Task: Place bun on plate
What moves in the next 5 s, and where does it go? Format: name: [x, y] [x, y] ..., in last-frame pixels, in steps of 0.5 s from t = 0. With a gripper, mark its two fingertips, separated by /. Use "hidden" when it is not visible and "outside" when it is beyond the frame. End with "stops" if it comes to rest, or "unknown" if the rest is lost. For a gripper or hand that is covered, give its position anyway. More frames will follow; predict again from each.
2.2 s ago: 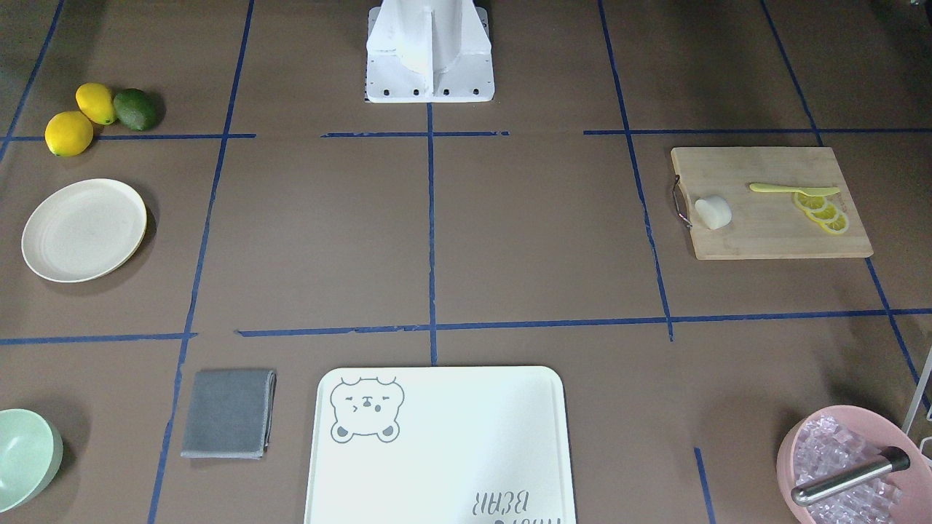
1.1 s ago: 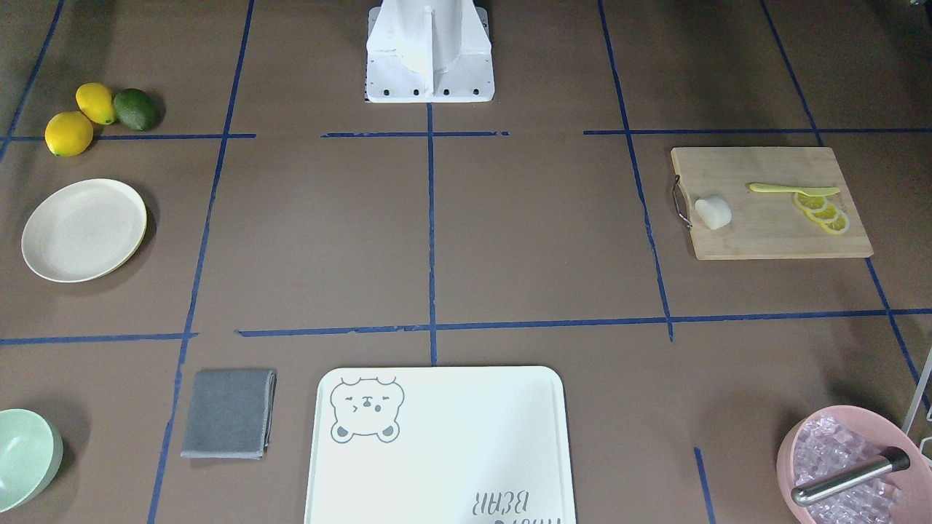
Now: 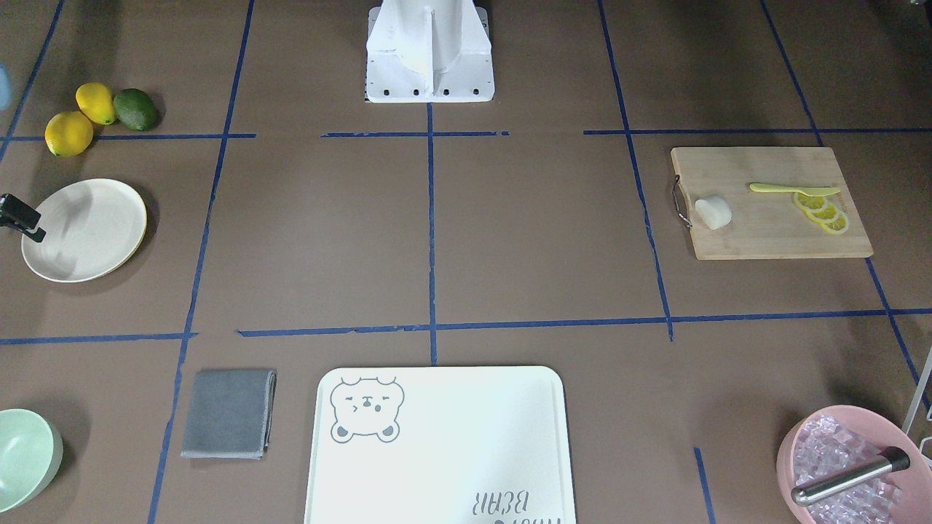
white round plate: [84, 230] [87, 230] [90, 229] [93, 229] [144, 240] [282, 240] [383, 234] [416, 225] stops
robot's left gripper: outside outside outside outside outside outside outside outside outside outside/[907, 201] [847, 196]/[797, 201]
robot's right gripper: [41, 238]/outside [50, 235]/[7, 234] [46, 234]/[23, 234] [41, 226]/[39, 226] [74, 232]/[72, 233] [231, 243]/[229, 243] [355, 225]/[353, 225] [373, 218]/[372, 218] [382, 217]/[367, 218] [385, 221]/[342, 221] [349, 221]/[298, 219]

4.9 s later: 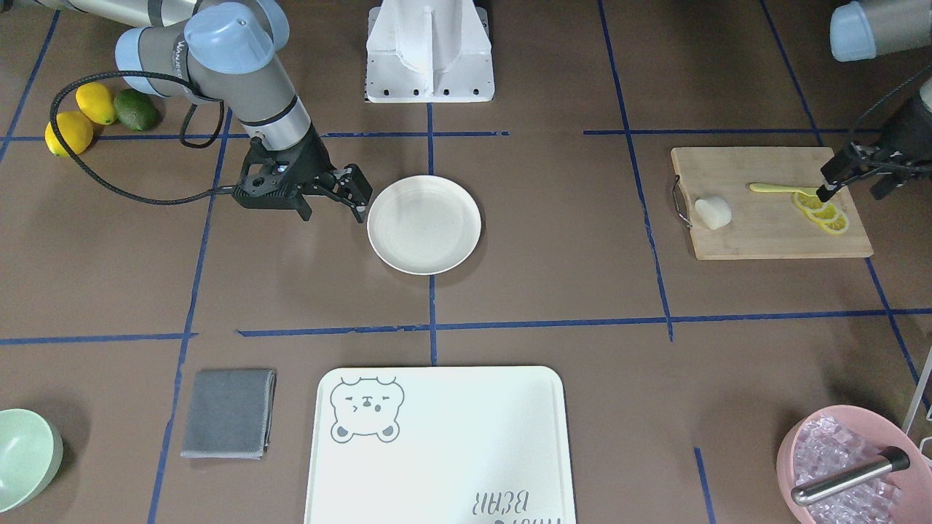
small white bun: [712, 213] [712, 213] [712, 213] [712, 213] [713, 213] [715, 213] [718, 213] [715, 209] [692, 203] [600, 194] [521, 194]
robot's left gripper: [875, 197]/[824, 199] [790, 196]/[744, 203] [745, 204]/[702, 214] [738, 209]/[695, 219] [733, 206]/[691, 215] [730, 206]/[692, 215] [722, 210]/[699, 215] [718, 211]/[704, 214] [704, 202]/[691, 205] [613, 197]/[598, 199] [509, 189]/[495, 189]
robot's right gripper: [362, 220]/[312, 218] [304, 222]/[246, 221] [233, 225]/[170, 227] [186, 220]/[121, 224] [182, 221]/[117, 224] [180, 222]/[115, 225] [181, 224]/[115, 226] [180, 224]/[115, 226] [177, 223]/[112, 225] [117, 230]/[49, 232] outside

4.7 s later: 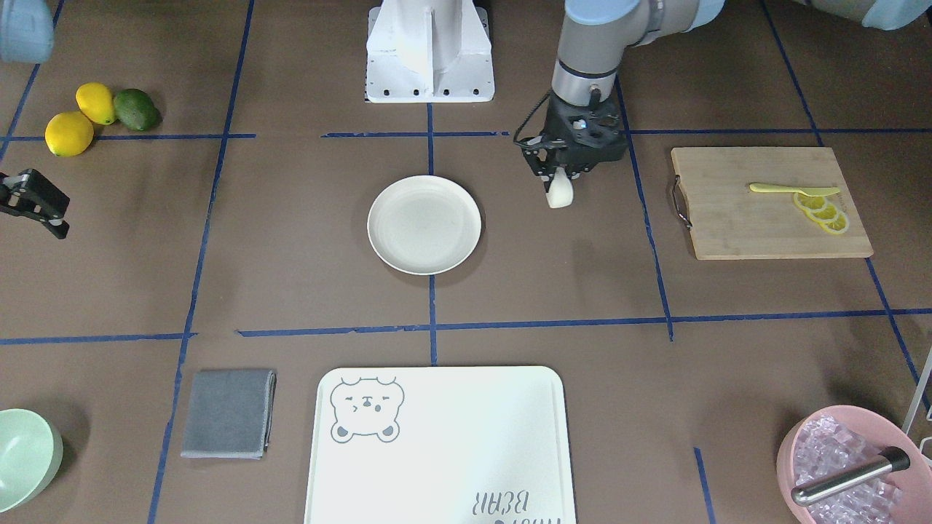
small white bun: [559, 189] [490, 197] [441, 205] [433, 214] [424, 223] stops
robot's left gripper: [563, 189]/[548, 191] [481, 196]/[466, 195] [441, 206]/[427, 205] [429, 222]/[415, 222] [434, 223]/[410, 223] [446, 218]/[397, 217] [502, 203]/[448, 202] [664, 208]/[605, 203] [848, 205]/[783, 196] outside/[899, 179] outside
robot's right gripper: [64, 233]/outside outside outside outside outside outside outside outside outside stops

